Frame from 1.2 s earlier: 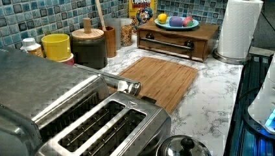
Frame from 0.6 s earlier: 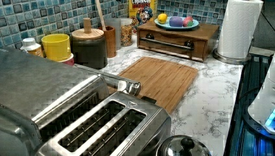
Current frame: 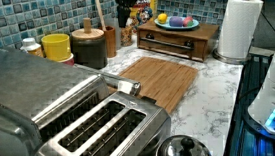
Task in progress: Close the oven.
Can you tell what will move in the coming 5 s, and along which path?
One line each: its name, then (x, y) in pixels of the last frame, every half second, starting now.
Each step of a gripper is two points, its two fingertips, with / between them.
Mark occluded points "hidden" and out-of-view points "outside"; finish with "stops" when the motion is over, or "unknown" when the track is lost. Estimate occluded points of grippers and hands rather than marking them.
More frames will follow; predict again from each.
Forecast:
glass oven door with metal handle: (98, 85) (98, 85) (98, 85) (98, 85) (98, 85) (98, 85) (98, 85) (98, 85) (97, 82) (92, 75) (85, 71)
black robot gripper: (122, 28)/(123, 26) (129, 48)/(131, 46) (124, 60)/(126, 59) (118, 72)/(120, 71) (113, 84)/(115, 83) (115, 85)/(117, 84) (115, 87)/(117, 86) (113, 89)/(115, 88) (111, 84)/(113, 83) (103, 68)/(106, 66) (92, 63)/(94, 61)

